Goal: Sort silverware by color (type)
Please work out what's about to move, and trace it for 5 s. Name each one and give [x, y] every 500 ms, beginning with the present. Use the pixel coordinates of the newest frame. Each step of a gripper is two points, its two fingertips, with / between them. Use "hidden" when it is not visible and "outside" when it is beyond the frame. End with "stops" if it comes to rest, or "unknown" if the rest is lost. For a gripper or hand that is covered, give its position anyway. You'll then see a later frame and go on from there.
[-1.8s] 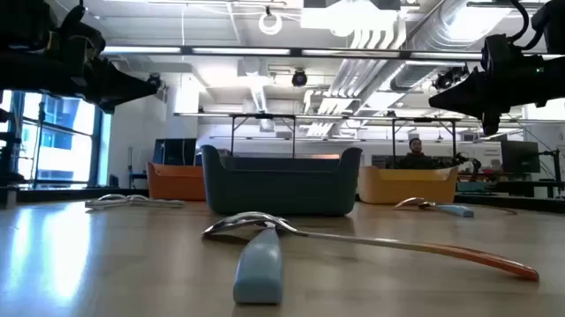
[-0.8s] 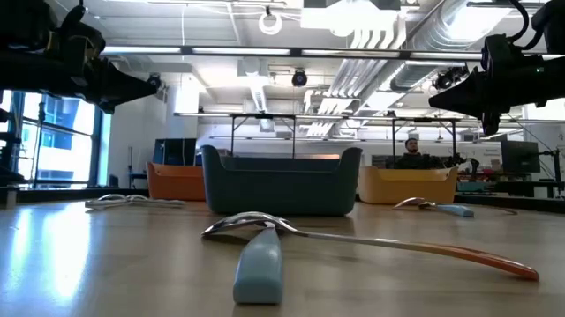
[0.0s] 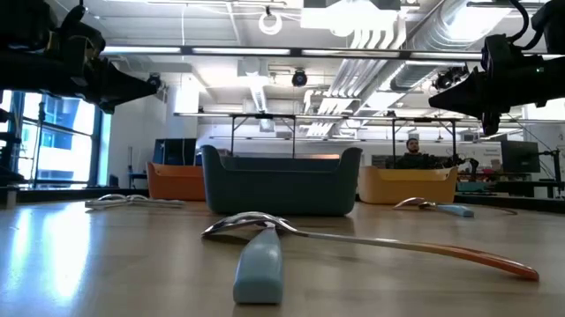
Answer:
robot's left gripper: [157, 91]/[157, 90] [157, 88]/[157, 88] [157, 88]/[157, 88] [158, 85]/[158, 85] [158, 84]/[158, 83] [158, 83]/[158, 83] [158, 71]/[158, 71] stops
robot's right gripper: [430, 105]/[430, 105] [430, 105]/[430, 105] [429, 100]/[429, 100] [428, 89]/[428, 89] [429, 71]/[429, 72] [417, 98]/[418, 102] [415, 132]/[415, 133] [438, 176]/[437, 176] [446, 196]/[444, 196] [451, 206]/[449, 206] [452, 198]/[449, 197]

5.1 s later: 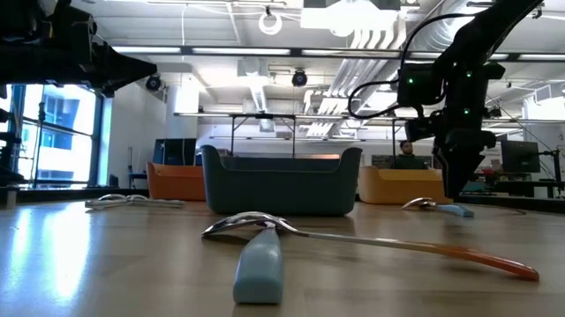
metal spoon with thin brown handle: [458, 205] [458, 205] [456, 203] [378, 168] [300, 133] hidden hidden hidden hidden hidden hidden
dark green plastic bin: [281, 183] [281, 183] [281, 183] [281, 183] [281, 183] [291, 184] [298, 184] stops
robot's left gripper: [158, 70]/[158, 69] [158, 70]/[158, 69] [158, 70]/[158, 69] [158, 70]/[158, 70] [158, 71]/[158, 71] [158, 78]/[158, 78] [157, 90]/[157, 90] [159, 104]/[159, 104] [177, 117]/[177, 117] [178, 131]/[178, 131] [166, 179]/[156, 180]
robot's right gripper: [451, 198]/[448, 197] [461, 211]/[456, 210] [458, 207]/[458, 207] [386, 108]/[386, 108] [300, 125]/[300, 125] [298, 170]/[299, 170] [290, 178]/[292, 179] [295, 136]/[295, 136] [335, 91]/[335, 91] [346, 63]/[346, 63] [341, 61]/[341, 61]

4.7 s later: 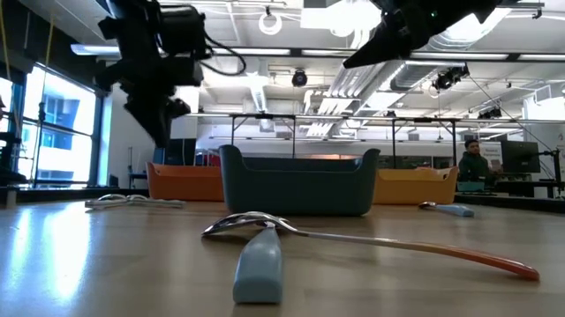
white-handled spoon: [135, 202] [135, 202] [134, 201] [137, 184] [159, 148] [234, 83] [271, 57] [284, 54] [292, 54] [326, 71] [373, 105]
white-handled utensil: [116, 202] [116, 202] [114, 202] [104, 203] [96, 203] stops
robot's left gripper: [163, 149]/[162, 149] [168, 193]/[156, 195] [159, 208]/[150, 209] [147, 204]/[146, 204] [193, 140]/[193, 140] [247, 57]/[247, 57] [273, 38]/[274, 37] [282, 32]/[282, 32] [281, 37]/[282, 36] [277, 54]/[282, 47] [258, 81]/[262, 76]
robot's right gripper: [345, 67]/[345, 67] [337, 63]/[337, 63] [318, 63]/[318, 63] [322, 63]/[322, 63] [329, 67]/[329, 67] [326, 72]/[326, 72] [299, 76]/[305, 77] [286, 82]/[296, 82] [294, 93]/[295, 92] [311, 73]/[311, 73] [402, 128]/[402, 128]

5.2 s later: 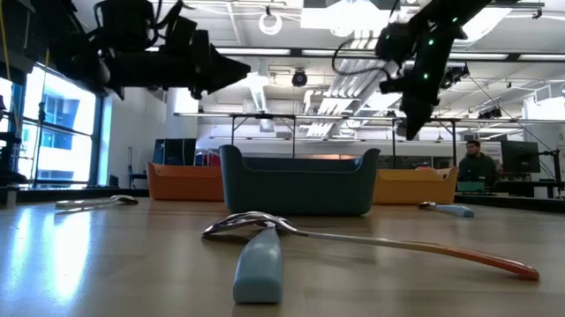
white-handled spoon: [400, 129] [412, 162] [411, 165] hidden hidden hidden hidden hidden hidden hidden hidden
robot's left gripper: [247, 75]/[250, 70] [235, 64]/[238, 58] [237, 59]/[238, 52] [237, 61]/[238, 54] [239, 63]/[239, 55] [236, 74]/[236, 74] [201, 97]/[201, 97] [156, 77]/[156, 77] [199, 43]/[199, 43] [218, 31]/[218, 31] [222, 29]/[222, 29]
robot's right gripper: [410, 140]/[410, 140] [436, 163]/[436, 163] [430, 167]/[430, 167] [429, 170]/[429, 170] [436, 159]/[435, 157] [388, 130]/[388, 130] [372, 102]/[372, 102] [381, 71]/[381, 71] [449, 93]/[447, 95] outside outside

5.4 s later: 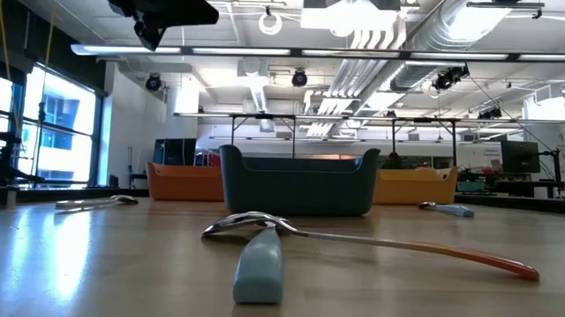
blue-handled utensil: hidden [560, 92] [418, 46] [325, 2] [320, 2] [320, 3] [248, 52] [200, 106] [192, 143] hidden hidden
robot's left gripper: [219, 19]/[219, 19] [222, 33]/[222, 33] outside outside outside outside [250, 24]/[250, 24] [210, 102]/[210, 102] [206, 163]/[206, 163] [212, 179]/[212, 179] [212, 179]/[213, 180]
robot's right gripper: outside outside [418, 60]/[415, 62] outside outside outside [324, 31]/[322, 36] [327, 35]/[326, 35] stops

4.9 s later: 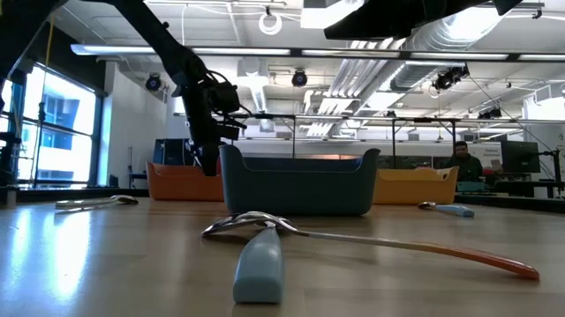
blue-handled utensil: hidden hidden hidden hidden hidden hidden hidden hidden [281, 126] [263, 79] [255, 65]
robot's left gripper: [211, 179]/[212, 179] [216, 171]/[218, 173] [232, 132]/[233, 133] [234, 114]/[235, 114] [235, 104]/[236, 103] [236, 104]/[236, 104] [236, 106]/[236, 105] [236, 105]/[237, 104] [240, 103]/[242, 98] [267, 81]/[269, 73] [267, 62]/[268, 53]
robot's right gripper: [327, 35]/[327, 35] [322, 43]/[322, 43] [335, 88]/[335, 88] [337, 123]/[337, 123] [330, 158]/[330, 158] [323, 189]/[323, 189] [323, 204]/[323, 204] [314, 178]/[314, 177] [279, 127]/[280, 128] [261, 84]/[261, 85] [257, 77]/[258, 78]

